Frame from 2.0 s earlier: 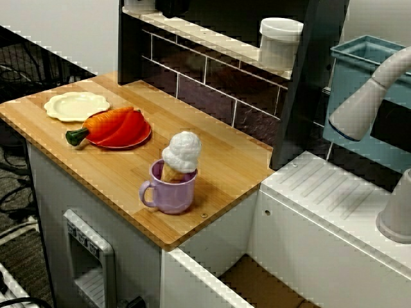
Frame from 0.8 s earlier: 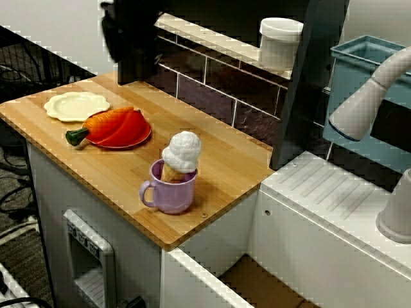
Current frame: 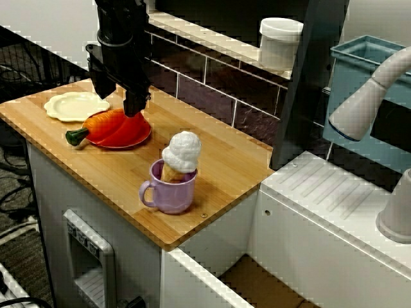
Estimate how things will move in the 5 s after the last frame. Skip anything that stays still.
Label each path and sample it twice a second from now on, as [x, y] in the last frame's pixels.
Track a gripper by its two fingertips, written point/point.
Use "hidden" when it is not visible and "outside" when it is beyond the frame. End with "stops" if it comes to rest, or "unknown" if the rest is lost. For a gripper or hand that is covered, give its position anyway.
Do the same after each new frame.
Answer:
red chili pepper: [126, 130] [126, 130] [126, 130] [126, 130] [126, 130] [126, 131] [124, 119] [121, 103] [102, 81] [64, 58] [44, 59]
orange toy carrot: [100, 124] [100, 124] [100, 124] [100, 124] [100, 124] [100, 117] stops
red plate: [117, 130] [117, 130] [117, 130] [117, 130] [117, 130] [116, 125] [114, 123] [112, 123] stops
black robot gripper: [103, 98]/[131, 116] [113, 104]/[142, 120] [113, 110]/[141, 126] [113, 116]/[141, 131] [117, 121]/[144, 137] [119, 127]/[143, 144] [118, 116]/[140, 131] [116, 101]/[137, 114] [100, 81]/[119, 92] [64, 58]/[81, 68] [41, 60]/[58, 70]

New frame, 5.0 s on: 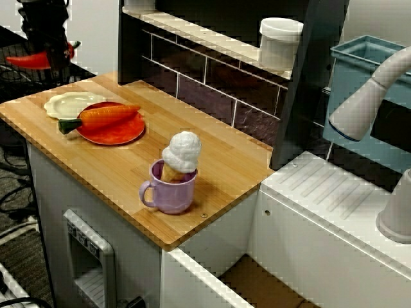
red chili pepper: [44, 59] [55, 71] [66, 88] [67, 100] [68, 100] stops
black robot gripper: [41, 60]/[58, 70] [53, 72]/[69, 83] [64, 85]/[80, 98] [64, 91]/[83, 107] [64, 88]/[84, 104] [64, 88]/[84, 104] [63, 90]/[82, 107] [65, 92]/[83, 109] [76, 85]/[96, 99] [83, 89]/[103, 102] [83, 96]/[103, 111]

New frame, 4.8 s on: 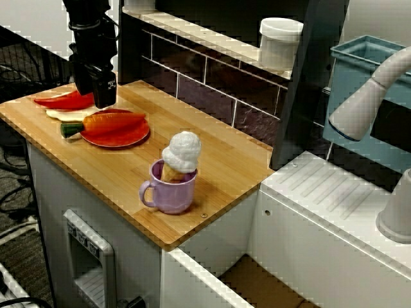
orange toy carrot: [103, 123] [103, 123] [103, 123] [103, 123] [102, 123] [105, 122] [116, 124] [133, 137] [142, 149] stops
red plate: [115, 128] [115, 128] [115, 128] [115, 128] [115, 128] [118, 127] [129, 129] [142, 139] [147, 148] [149, 152] [148, 152]
black robot gripper: [83, 94]/[103, 108] [83, 98]/[103, 113] [85, 99]/[106, 114] [90, 102]/[110, 118] [90, 111]/[110, 127] [93, 116]/[113, 133] [105, 121]/[126, 139] [124, 133]/[145, 152] [135, 144]/[156, 163] [137, 148]/[159, 164] [137, 147]/[156, 165]

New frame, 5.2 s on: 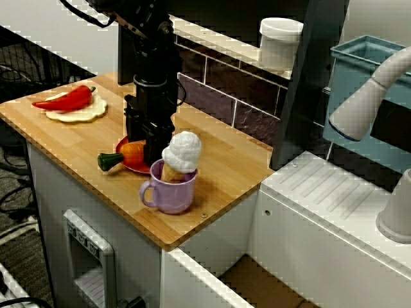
red chili pepper: [69, 100] [69, 100] [69, 100] [69, 100] [69, 100] [69, 100] [70, 98] [74, 95] [77, 94] stops
orange toy carrot: [139, 151] [120, 122] [94, 83] [81, 96] [75, 105] [71, 100] [68, 102] [68, 109] [69, 110] [68, 106] [67, 103]
black robot gripper: [137, 147]/[153, 165] [118, 117]/[135, 133] [92, 78]/[109, 93] [79, 92]/[92, 107] [73, 103]/[86, 117] [70, 97]/[81, 112] [67, 99]/[78, 114] [65, 108]/[75, 124] [66, 110]/[76, 127] [67, 103]/[79, 119] [69, 92]/[82, 108]

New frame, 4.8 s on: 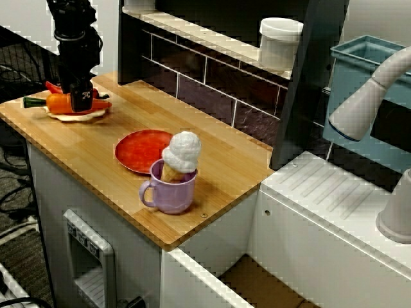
black robot gripper: [69, 96]/[82, 112] [70, 87]/[83, 102] [72, 80]/[84, 95] [74, 77]/[82, 91] [74, 78]/[80, 93] [77, 76]/[84, 90] [77, 75]/[85, 90] [77, 75]/[84, 89] [75, 76]/[82, 90] [74, 77]/[80, 92] [74, 82]/[79, 97]

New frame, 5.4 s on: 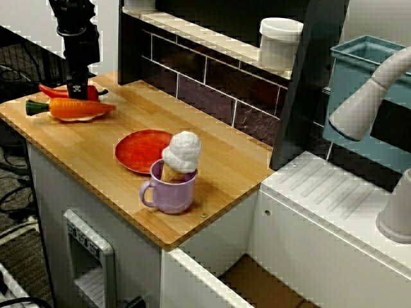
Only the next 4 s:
red chili pepper: [74, 94] [74, 94] [74, 91] [74, 95] [76, 92] [80, 89] [98, 85] [109, 91] [133, 103]
orange toy carrot: [70, 108] [72, 106] [82, 103] [103, 132] [113, 139] stops
black robot gripper: [74, 87]/[78, 103] [75, 86]/[78, 102] [76, 85]/[80, 99] [76, 90]/[80, 105] [77, 87]/[81, 102] [82, 84]/[85, 98] [98, 78]/[101, 92] [108, 85]/[112, 99] [132, 96]/[137, 111]

